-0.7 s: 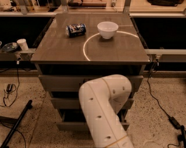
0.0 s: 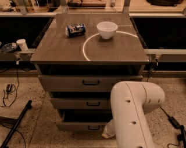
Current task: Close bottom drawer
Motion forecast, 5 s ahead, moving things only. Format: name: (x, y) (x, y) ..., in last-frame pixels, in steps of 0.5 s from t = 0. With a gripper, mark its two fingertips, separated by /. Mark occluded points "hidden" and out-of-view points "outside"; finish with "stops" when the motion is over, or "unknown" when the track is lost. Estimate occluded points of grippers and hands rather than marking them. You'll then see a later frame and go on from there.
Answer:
robot gripper: (103, 135)/(107, 138) (105, 132)/(109, 134) (107, 129)/(112, 131) (105, 127)/(110, 128) (103, 125)/(108, 125) (103, 122)/(107, 123) (103, 122)/(108, 123) (104, 124)/(109, 125) (105, 126)/(109, 127) (105, 128)/(109, 129) (102, 127)/(107, 128)

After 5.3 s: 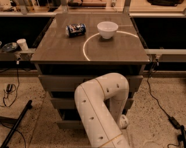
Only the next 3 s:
gray drawer with black handle: (93, 119) (93, 117) (93, 115) stops
robot gripper: (102, 125)/(106, 126) (101, 122)/(106, 123) (100, 120)/(105, 121) (100, 119)/(104, 120) stops

